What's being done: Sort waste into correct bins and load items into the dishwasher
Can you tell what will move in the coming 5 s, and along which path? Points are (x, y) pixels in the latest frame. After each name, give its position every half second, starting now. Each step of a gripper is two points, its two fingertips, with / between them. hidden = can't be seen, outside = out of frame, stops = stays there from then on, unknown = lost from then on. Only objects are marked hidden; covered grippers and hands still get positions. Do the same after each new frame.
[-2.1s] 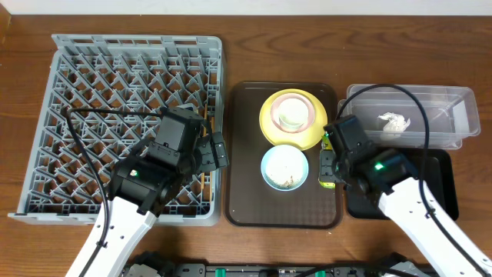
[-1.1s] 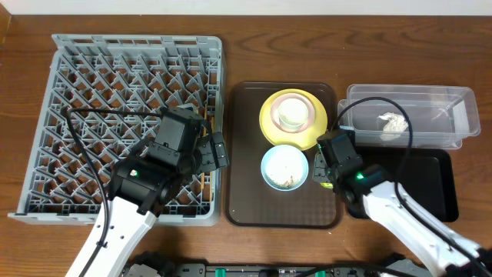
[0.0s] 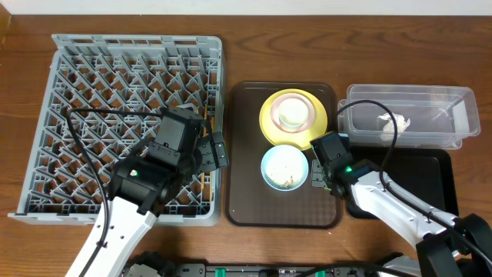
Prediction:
yellow-green snack wrapper: (327, 163) (343, 132) (402, 103) (425, 103) (422, 113) (419, 123) stops
light blue bowl: (284, 168) (284, 168) (284, 168) (284, 168) (284, 168) (284, 168) (284, 168) (284, 168) (288, 169) (297, 174) (298, 175)
rice and food scraps: (285, 170) (285, 170) (285, 170) (285, 170) (285, 170) (285, 170) (285, 170) (285, 170) (288, 172) (297, 176) (298, 177)
right gripper: (324, 165)/(330, 165) (339, 144)/(344, 144) (387, 124)/(393, 125) (409, 129)/(417, 125) (411, 144)/(423, 131) (413, 160)/(429, 137) (374, 163)/(390, 143) (316, 161)/(330, 151) (296, 176)/(312, 169) (305, 179)/(319, 172) (302, 175)/(318, 168)

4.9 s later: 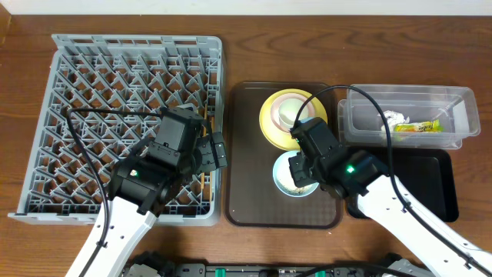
light blue bowl: (297, 174) (301, 177) (304, 180) (304, 180) (304, 180) (305, 181) (308, 181) (326, 175) (375, 163) (402, 169) (407, 177)
rice and food scraps: (297, 176) (301, 180) (304, 182) (304, 182) hidden hidden hidden (326, 179) (376, 169) (403, 177) (407, 191)
right gripper: (301, 173)/(317, 165) (306, 181)/(320, 174) (305, 184)/(319, 177) (288, 179)/(303, 169) (283, 198)/(297, 188) (287, 199)/(298, 191) (292, 196)/(297, 191) (307, 184)/(312, 179) (357, 160)/(361, 156) (385, 162)/(389, 158) (399, 169)/(403, 165)

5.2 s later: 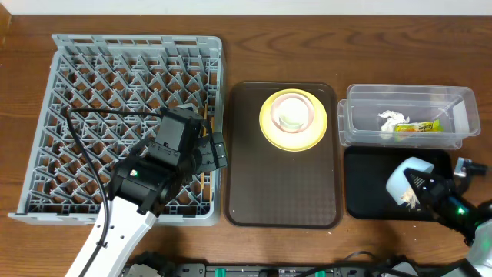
light blue bowl: (410, 180) (421, 171) (427, 165) (424, 166) (425, 165) (413, 163) (353, 160) hidden (279, 182) stops
right gripper: (404, 172)/(408, 168) (417, 167)/(422, 164) (422, 164)/(426, 161) (420, 164)/(424, 161) (420, 164)/(425, 161) (410, 158)/(415, 155) (340, 160)/(345, 156) (272, 186)/(277, 182) (265, 194)/(277, 185) (339, 181)/(355, 165) (401, 172)/(419, 149)

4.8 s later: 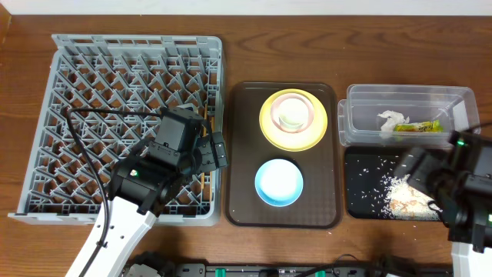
light blue bowl: (279, 182) (279, 182) (279, 182) (279, 182) (279, 182) (279, 182) (277, 183) (275, 181) (281, 172) (230, 101) (203, 61)
left gripper: (206, 137)/(211, 168) (206, 137)/(211, 168) (206, 137)/(211, 168) (244, 157)/(246, 176) (278, 175)/(278, 189) (284, 184)/(292, 206) (285, 190)/(294, 205) (288, 192)/(292, 198) (294, 183)/(298, 189) (246, 93)/(246, 99) (205, 49)/(205, 53)

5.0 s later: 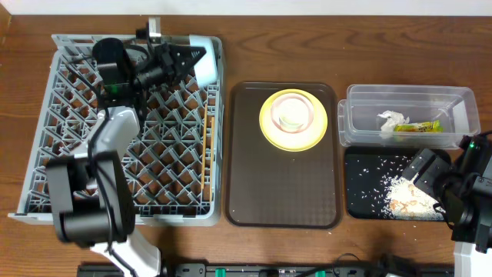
light blue bowl: (203, 61) (199, 75) (189, 88) (186, 88) (189, 95) (193, 103) (191, 105) (191, 105) (191, 105) (191, 105) hidden
left gripper: (205, 49)/(205, 53) (194, 60)/(193, 64) (176, 59)/(167, 90) (169, 61)/(160, 97) (171, 70)/(164, 107) (174, 84)/(170, 119) (174, 82)/(171, 111) (195, 90)/(198, 120) (193, 89)/(195, 120) (211, 91)/(212, 123) (275, 94)/(278, 124)

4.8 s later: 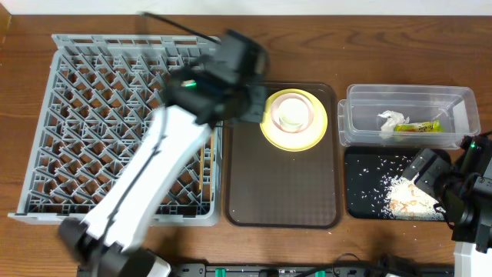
white cup: (293, 112) hidden hidden hidden hidden (211, 114) (199, 152) (195, 168) (192, 170) (183, 177) (173, 186)
left gripper: (257, 88)/(254, 120) (303, 103)/(314, 131) (294, 104)/(309, 127) (265, 104)/(275, 122) (237, 103)/(241, 117) (209, 103)/(208, 112) (199, 143)/(198, 147) (190, 159)/(189, 164) (184, 161)/(183, 165) (174, 157)/(166, 172) (167, 157)/(153, 179)

